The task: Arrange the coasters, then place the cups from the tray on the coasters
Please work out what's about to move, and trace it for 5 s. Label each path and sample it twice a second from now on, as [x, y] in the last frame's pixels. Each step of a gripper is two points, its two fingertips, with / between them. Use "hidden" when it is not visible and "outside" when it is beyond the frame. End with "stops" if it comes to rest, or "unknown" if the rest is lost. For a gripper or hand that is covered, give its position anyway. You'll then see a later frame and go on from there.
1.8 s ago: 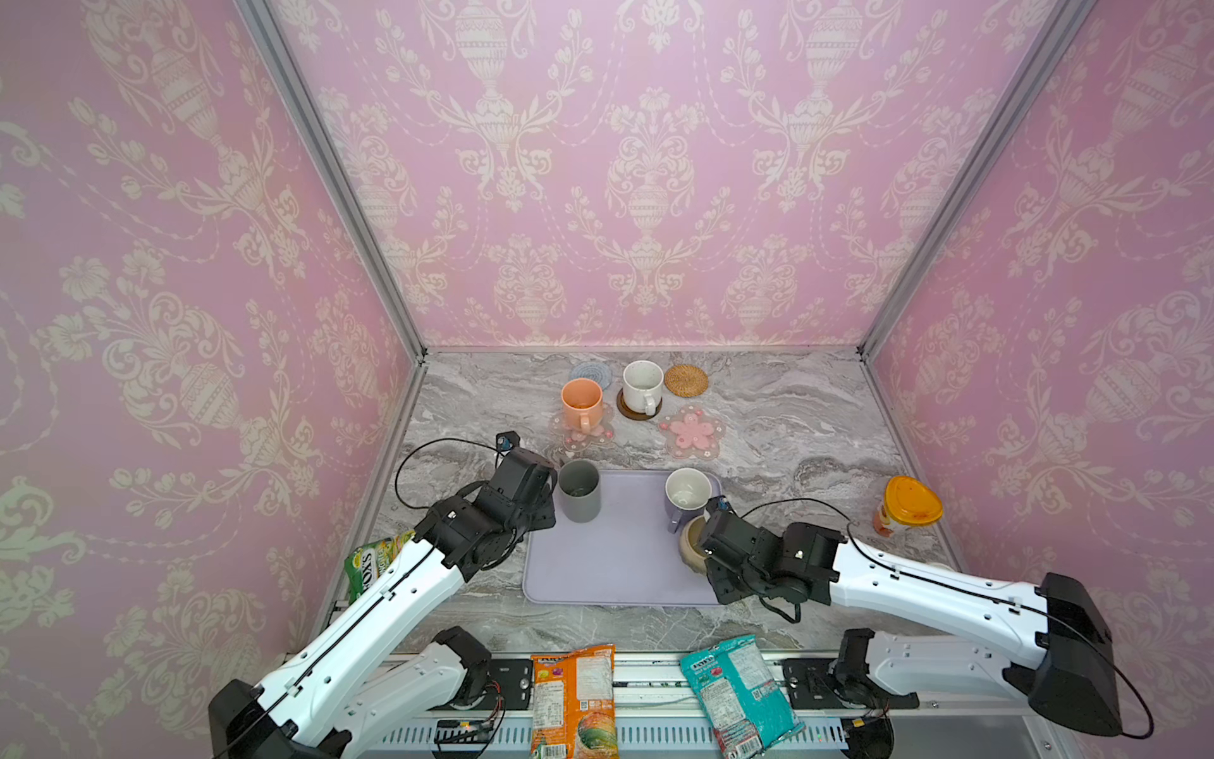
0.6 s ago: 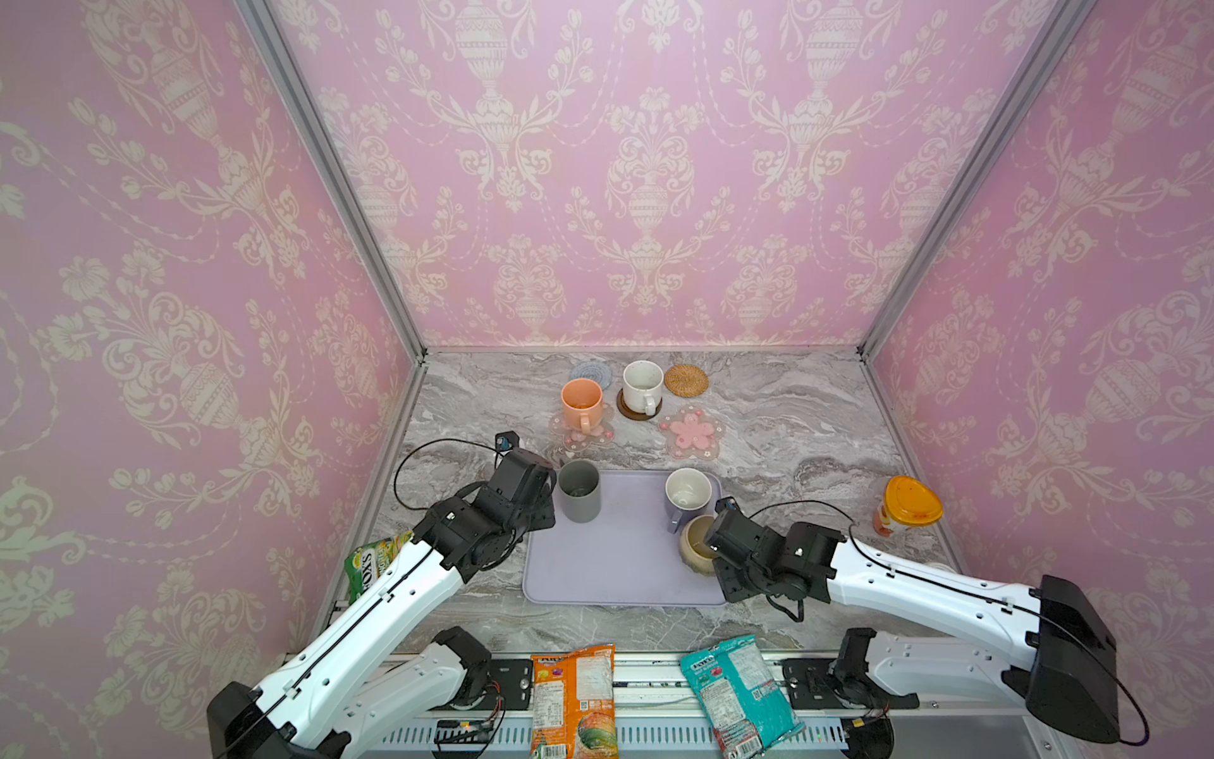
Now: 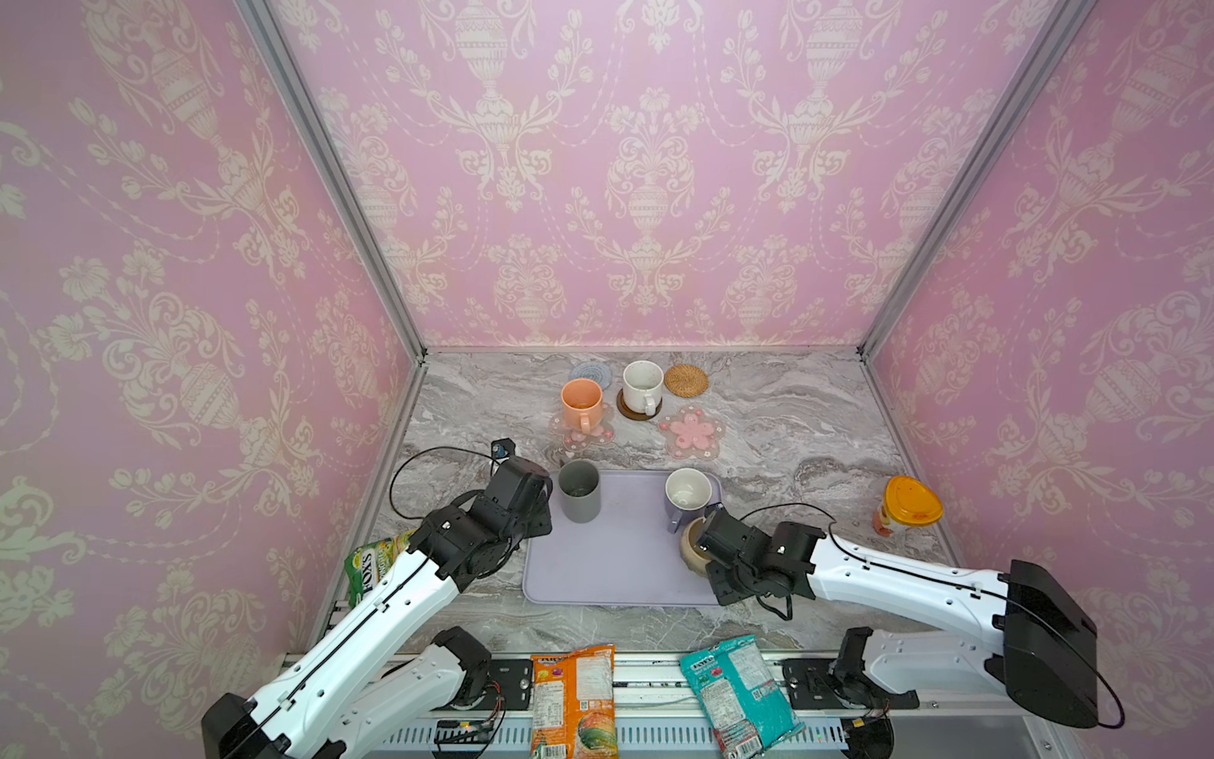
beige mug: [702, 545] [702, 545] [707, 553] [732, 541] [748, 529] [750, 517] [752, 506] [746, 479] [729, 432] [710, 417] [701, 412]
robot's left gripper: [525, 506]/[538, 504] [523, 506]/[537, 504] [523, 507]/[536, 504] [523, 507]/[536, 504] [522, 507]/[535, 504] [527, 508]/[540, 505] [537, 505]/[551, 503] [555, 462]/[571, 462] [534, 444]/[550, 442] [537, 438]/[552, 435] [538, 433]/[552, 430]
robot's right gripper: [715, 582]/[730, 577] [717, 583]/[725, 580] [724, 589]/[731, 585] [750, 583]/[758, 580] [767, 563]/[775, 561] [772, 555]/[781, 554] [771, 544]/[780, 542] [760, 509]/[768, 507] [736, 461]/[745, 459] [718, 447]/[726, 446] [705, 435]/[712, 433]

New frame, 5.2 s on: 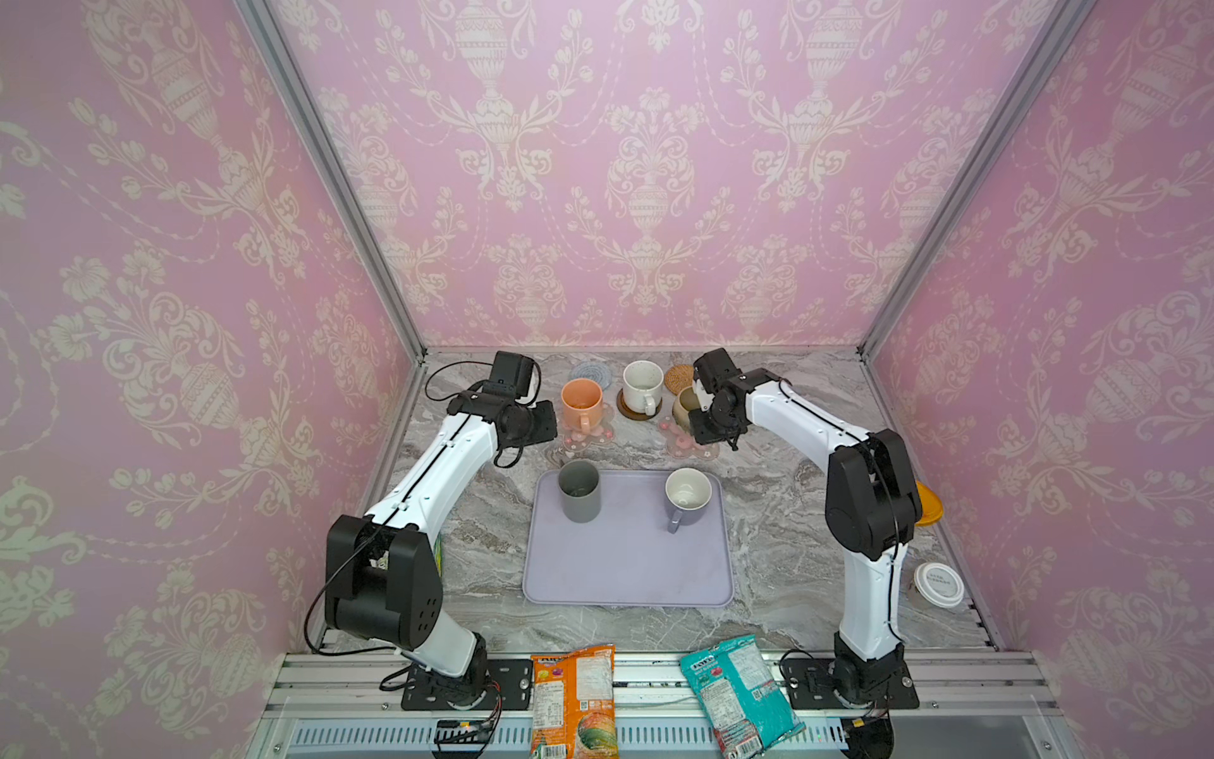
robot's left gripper: [538, 431]/[552, 428] [539, 428]/[552, 425] [539, 428]/[552, 425] [540, 429]/[553, 426] [541, 430]/[554, 426] [541, 430]/[554, 426] [542, 430]/[555, 426] [543, 430]/[557, 427] [537, 438]/[551, 435] [530, 462]/[545, 458] [540, 455]/[554, 453]
robot's right gripper: [702, 435]/[709, 434] [702, 438]/[709, 436] [701, 438]/[707, 437] [698, 434]/[705, 434] [695, 437]/[702, 436] [694, 437]/[701, 436] [694, 439]/[701, 439] [690, 437]/[706, 437] [704, 438]/[721, 439] [714, 445]/[733, 444] [705, 459]/[724, 457]

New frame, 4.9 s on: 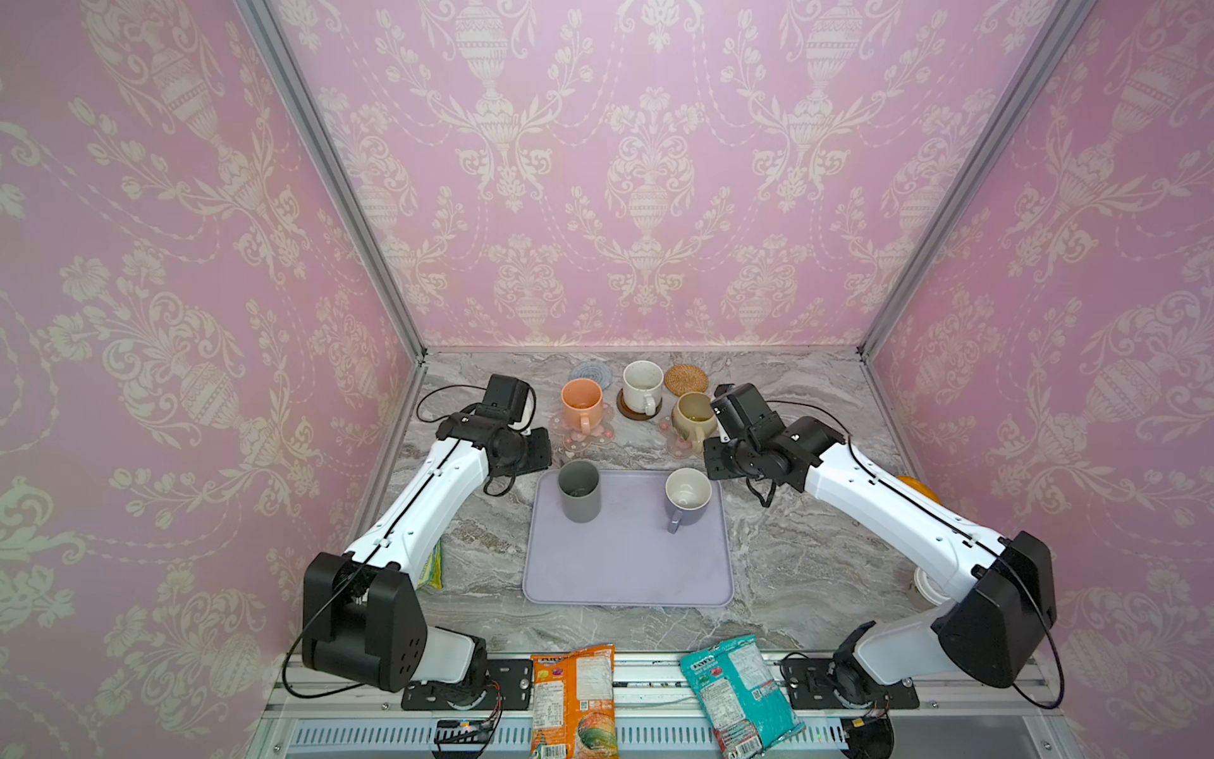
grey mug: [579, 490] [578, 491] [575, 495] [576, 506] [579, 513] stops
robot's left gripper: [535, 462]/[548, 459] [581, 443]/[594, 443] [566, 462]/[579, 462] [547, 480]/[560, 479] [539, 500]/[552, 499] [542, 529]/[556, 528] [546, 551]/[562, 551] [551, 557]/[574, 560] [564, 548]/[586, 551] [572, 544]/[587, 545] [576, 541]/[582, 542]
robot's right gripper: [706, 458]/[725, 455] [718, 463]/[738, 461] [719, 465]/[740, 462] [717, 467]/[737, 464] [716, 466]/[737, 464] [723, 478]/[743, 476] [738, 495]/[759, 494] [745, 502]/[767, 501] [741, 508]/[764, 507] [735, 509]/[757, 508] [732, 510]/[754, 509]

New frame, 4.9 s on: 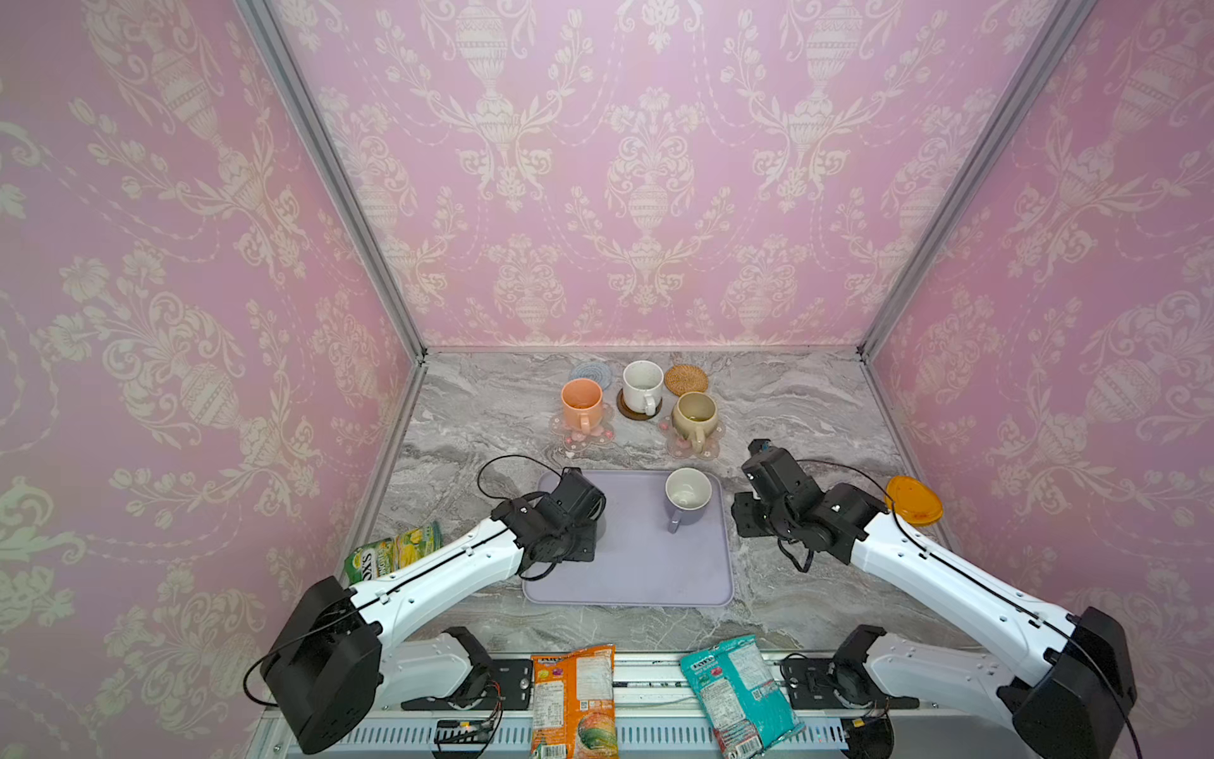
grey mug: [584, 520] [582, 516] hidden hidden hidden hidden hidden [525, 370] [543, 353] [570, 346] [590, 347]
robot's left gripper: [576, 541]/[582, 542] [577, 540]/[583, 541] [562, 542]/[569, 543] [563, 529]/[569, 530] [552, 502]/[558, 502] [528, 464]/[534, 463] [520, 411]/[527, 411] [521, 384]/[527, 383] [539, 361]/[544, 361] [577, 358]/[582, 358] [585, 362]/[590, 362]
robot's right gripper: [732, 510]/[754, 509] [731, 509]/[753, 507] [732, 512]/[753, 509] [736, 510]/[757, 506] [733, 498]/[755, 493] [739, 481]/[762, 476] [751, 464]/[776, 459] [763, 476]/[789, 474] [745, 449]/[770, 449] stops

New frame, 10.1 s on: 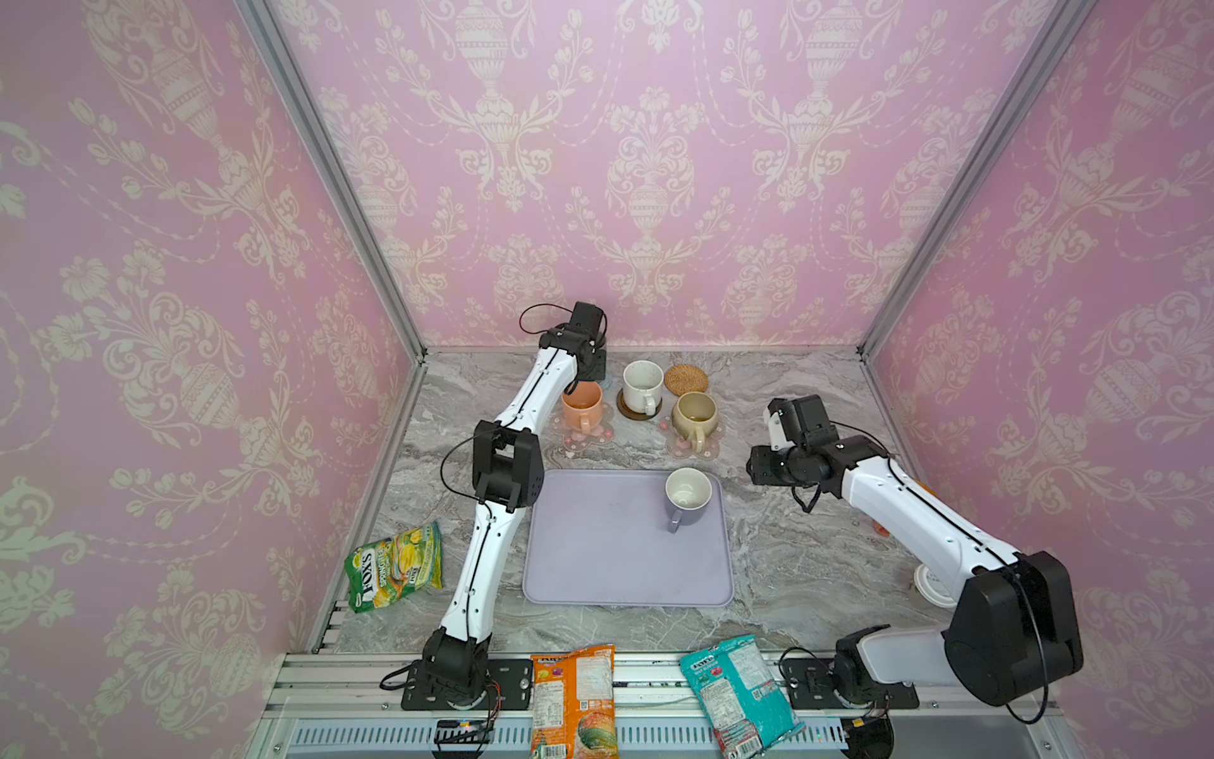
robot's left gripper: [582, 371]/[587, 371] [582, 369]/[587, 369] [579, 369]/[591, 368] [577, 360]/[594, 359] [557, 374]/[577, 373] [526, 427]/[548, 425] [523, 473]/[546, 471] [528, 483]/[550, 482] stops
robot's right gripper: [748, 467]/[770, 468] [746, 468]/[769, 469] [746, 468]/[768, 469] [749, 462]/[771, 464] [735, 474]/[758, 473] [717, 505]/[740, 502] [696, 536]/[718, 531] [677, 545]/[680, 544] [657, 528]/[658, 528] [666, 522]/[667, 522] [693, 526]/[694, 526]

